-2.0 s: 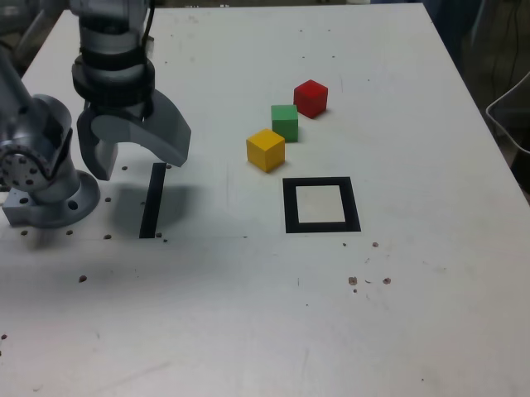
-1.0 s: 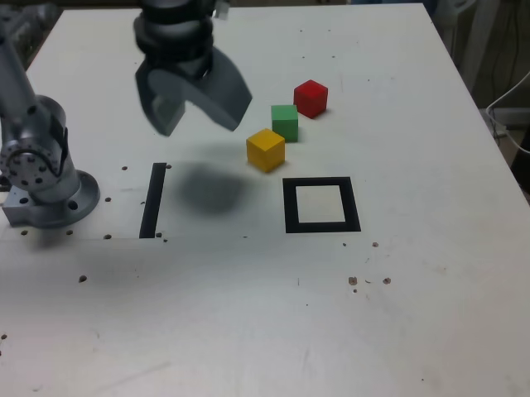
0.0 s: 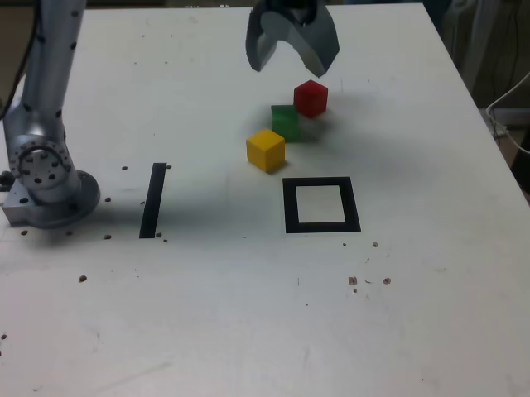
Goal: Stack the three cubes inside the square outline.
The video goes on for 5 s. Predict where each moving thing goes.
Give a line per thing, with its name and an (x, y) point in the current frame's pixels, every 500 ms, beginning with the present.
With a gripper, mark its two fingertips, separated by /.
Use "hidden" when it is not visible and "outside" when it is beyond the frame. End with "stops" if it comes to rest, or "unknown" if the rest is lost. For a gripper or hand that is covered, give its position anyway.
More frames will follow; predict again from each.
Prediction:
red cube: (311, 99) (311, 99) (309, 99) (310, 100) (312, 103) (305, 123) (299, 143) (300, 161) (308, 177) (315, 190) (315, 197)
gripper: (321, 90)/(269, 65) (327, 105)/(283, 82) (321, 108)/(289, 91) (322, 113)/(300, 102) (321, 114)/(303, 106) (343, 78)/(323, 72) (313, 128)/(290, 122) (319, 184)/(296, 183) (324, 190)/(302, 189) (330, 203)/(302, 201) (368, 206)/(296, 199)

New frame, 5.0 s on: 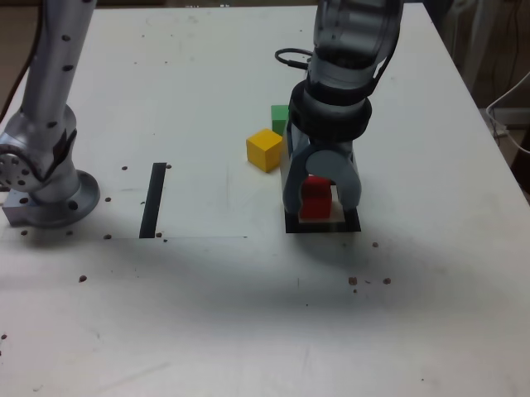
yellow cube: (266, 150) (266, 150) (266, 150) (266, 150) (268, 150) (270, 150) (268, 151) (263, 146) (266, 128) (289, 124) (311, 146)
gripper: (368, 206)/(297, 200) (369, 169)/(294, 171) (308, 134)/(237, 135) (261, 145)/(199, 118) (288, 176)/(234, 144) (294, 180)/(249, 154) (279, 172)/(252, 157) (264, 161)/(251, 155) (262, 133)/(249, 127) (289, 142)/(276, 140) (310, 160)/(297, 161)

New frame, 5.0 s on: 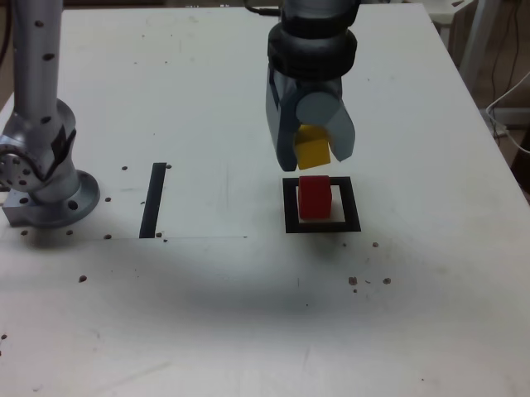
yellow cube: (311, 146) (311, 159) (312, 166) (313, 169) (314, 171) stops
gripper: (310, 160)/(297, 161) (308, 173)/(296, 173) (312, 182)/(298, 182) (325, 183)/(302, 183) (344, 185)/(296, 184) (362, 182)/(290, 181) (353, 151)/(277, 150) (316, 110)/(245, 105) (304, 108)/(242, 103) (304, 130)/(253, 123) (300, 127)/(267, 124)

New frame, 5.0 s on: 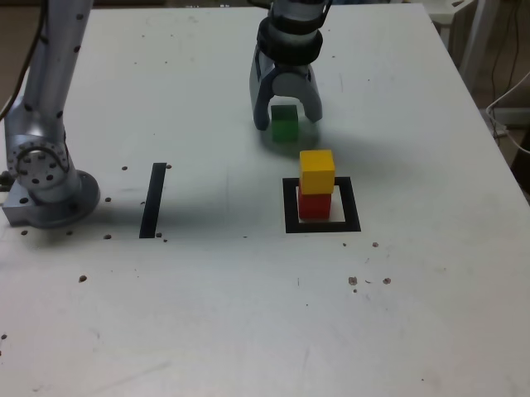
green cube: (285, 123) (283, 123) (285, 112) (295, 110) (305, 108) (310, 115) (313, 130) (315, 140) (317, 146) (318, 152) (319, 152)
gripper: (300, 127)/(267, 124) (285, 126)/(269, 124) (283, 114)/(274, 113) (295, 73)/(285, 72) (300, 93)/(289, 93) (308, 118)/(297, 118) (308, 134)/(296, 134) (319, 143)/(301, 142) (338, 147)/(299, 145) (373, 153)/(298, 149) (359, 144)/(281, 141)

